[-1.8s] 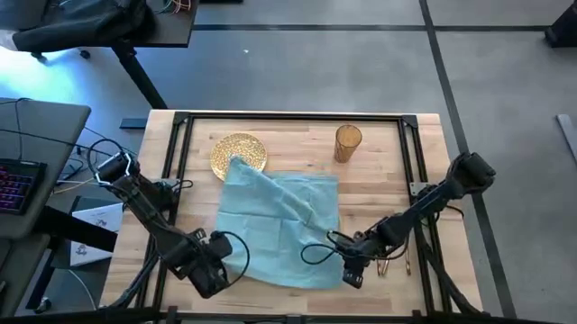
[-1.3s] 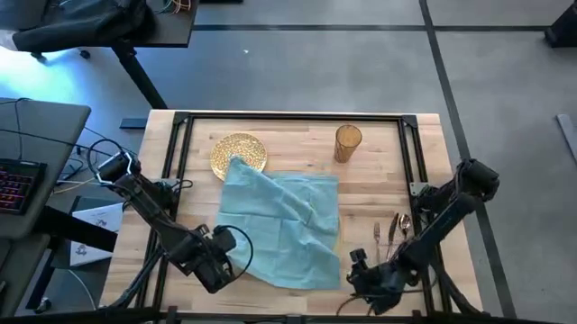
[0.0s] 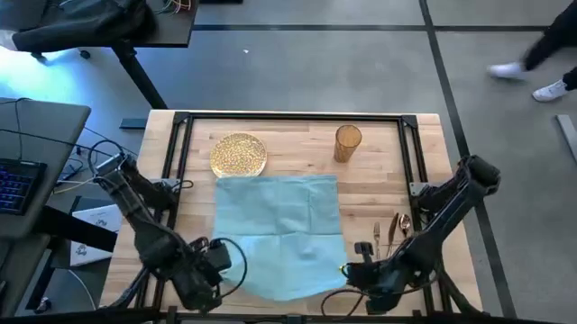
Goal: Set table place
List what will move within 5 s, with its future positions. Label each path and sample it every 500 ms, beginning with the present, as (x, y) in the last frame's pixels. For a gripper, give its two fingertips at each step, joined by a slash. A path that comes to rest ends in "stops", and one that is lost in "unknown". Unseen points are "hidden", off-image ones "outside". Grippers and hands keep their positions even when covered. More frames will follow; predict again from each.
light blue cloth napkin: (279, 237) (283, 250) (283, 236) (283, 222) stops
left gripper: (216, 277)/(215, 280) (215, 298)/(214, 301) (219, 260)/(217, 263) (226, 200)/(225, 202) (229, 200)/(227, 202) (228, 197)/(224, 201) (230, 197)/(218, 206) (222, 225)/(210, 235) (228, 244)/(215, 251) (235, 244)/(221, 252) (230, 240)/(227, 254)
right gripper: (348, 281)/(349, 284) (351, 296)/(352, 300) (343, 236)/(344, 239) (336, 197)/(337, 201) (330, 195)/(331, 199) (329, 195)/(330, 199) (327, 198)/(332, 209) (328, 228)/(333, 244) (333, 240)/(338, 255) (326, 240)/(328, 257) (307, 235)/(297, 257)

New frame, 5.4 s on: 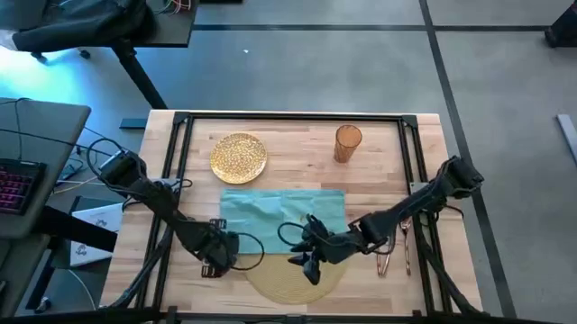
light blue cloth napkin: (283, 221) (285, 225) (287, 228) (288, 229) (288, 229) (288, 229) (289, 229) (292, 228) (298, 228) (303, 228) (306, 228)
left gripper: (228, 245)/(226, 250) (232, 241)/(230, 246) (235, 237)/(234, 241) (237, 236)/(236, 240) (237, 236)/(236, 239) (238, 236)/(237, 240) (243, 238)/(239, 247) (249, 241)/(243, 258) (253, 243)/(248, 259) (257, 244)/(254, 260) (260, 247)/(257, 258)
right gripper: (301, 237)/(289, 260) (283, 240)/(274, 261) (264, 244)/(259, 263) (250, 246)/(248, 262) (241, 249)/(242, 262) (242, 253)/(242, 260) (243, 254)/(243, 258) (246, 248)/(246, 252) (256, 236)/(255, 240) (266, 224)/(265, 228) (271, 218)/(270, 222)

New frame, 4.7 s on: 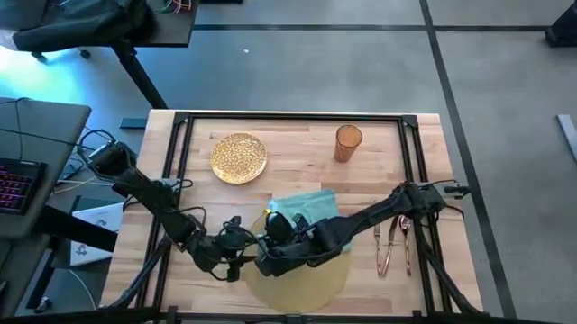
light blue cloth napkin: (306, 228) (306, 228) (302, 222) (295, 213) (286, 153) (285, 153) (289, 198) (290, 214) (289, 211) (288, 208) (289, 206)
left gripper: (259, 245)/(256, 260) (260, 249)/(258, 256) (255, 225)/(253, 229) (247, 183)/(246, 186) (254, 105)/(253, 109) (261, 148)/(261, 152) (267, 226)/(266, 229) (269, 239)/(268, 242) (273, 197)/(272, 200) (273, 174)/(272, 178) (272, 174)/(270, 179)
right gripper: (270, 220)/(269, 223) (272, 217)/(271, 221) (292, 204)/(292, 207) (325, 182)/(325, 185) (315, 104)/(315, 108) (310, 152)/(310, 156) (312, 228)/(312, 232) (313, 241)/(313, 244) (309, 203)/(309, 206) (306, 180)/(306, 184) (307, 177)/(307, 183)

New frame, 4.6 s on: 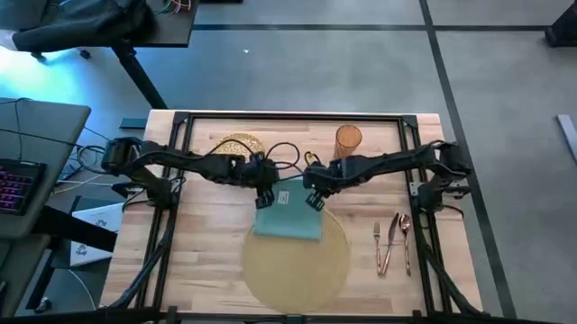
light blue cloth napkin: (288, 207) (289, 206) (289, 204) (289, 203) (289, 203) (289, 205) (290, 205) (291, 204) (290, 204) (290, 188) (291, 185)
left gripper: (273, 172)/(272, 176) (272, 174)/(270, 180) (270, 176)/(267, 185) (268, 181)/(264, 192) (266, 193)/(261, 207) (265, 197)/(263, 206) (266, 199)/(265, 204) (268, 199)/(268, 202) (268, 196)/(267, 200) (270, 181)/(269, 185) (269, 184)/(268, 188)
right gripper: (306, 177)/(306, 181) (307, 177)/(308, 184) (308, 177)/(310, 187) (311, 180)/(313, 192) (317, 193)/(321, 208) (319, 199)/(320, 207) (318, 201)/(319, 205) (318, 201)/(319, 204) (317, 198)/(318, 202) (315, 183)/(316, 187) (316, 187)/(317, 190)

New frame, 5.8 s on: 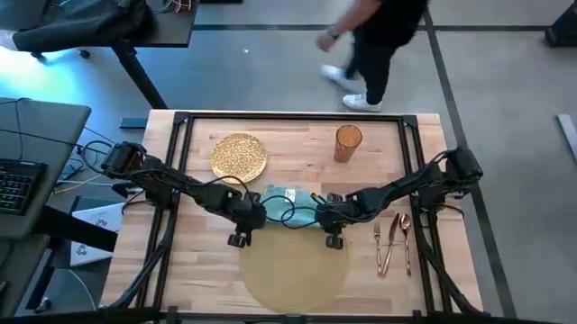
light blue cloth napkin: (292, 207) (294, 208) (295, 208) (302, 207) (310, 206) (305, 209) (274, 216) (243, 222) (225, 227) (216, 229) (212, 231)
left gripper: (261, 217)/(261, 221) (268, 213)/(259, 224) (269, 210)/(266, 214) (276, 205)/(273, 209) (284, 198)/(280, 204) (283, 193)/(276, 205) (261, 198)/(255, 206) (238, 203)/(235, 207) (227, 208)/(224, 211) (225, 214)/(221, 217) (224, 217)/(218, 221)
right gripper: (321, 219)/(322, 222) (329, 197)/(333, 213) (328, 176)/(325, 195) (327, 177)/(324, 197) (329, 180)/(324, 201) (330, 193)/(326, 213) (329, 198)/(324, 219) (328, 204)/(322, 224) (328, 206)/(321, 226) stops

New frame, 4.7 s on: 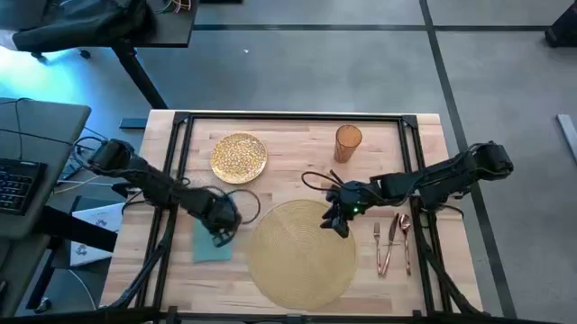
round woven placemat: (302, 254) (302, 254) (302, 254) (301, 253) (298, 248) (295, 243) (293, 238) (297, 234) (300, 230) (304, 256) (294, 253)
left gripper: (224, 217)/(219, 220) (225, 217)/(217, 222) (226, 216)/(215, 223) (226, 216)/(213, 225) (226, 215)/(212, 225) (225, 215)/(212, 224) (225, 214)/(212, 224) (225, 214)/(212, 224) (225, 214)/(212, 224) (228, 203)/(217, 214) (229, 199)/(219, 211)
right gripper: (328, 206)/(321, 226) (328, 212)/(321, 231) (328, 217)/(321, 236) (326, 225)/(321, 243) (321, 242)/(318, 257) (315, 260)/(316, 271) (310, 272)/(313, 281) (306, 265)/(306, 271) (301, 258)/(298, 262) (306, 224)/(307, 227) (297, 202)/(299, 205)

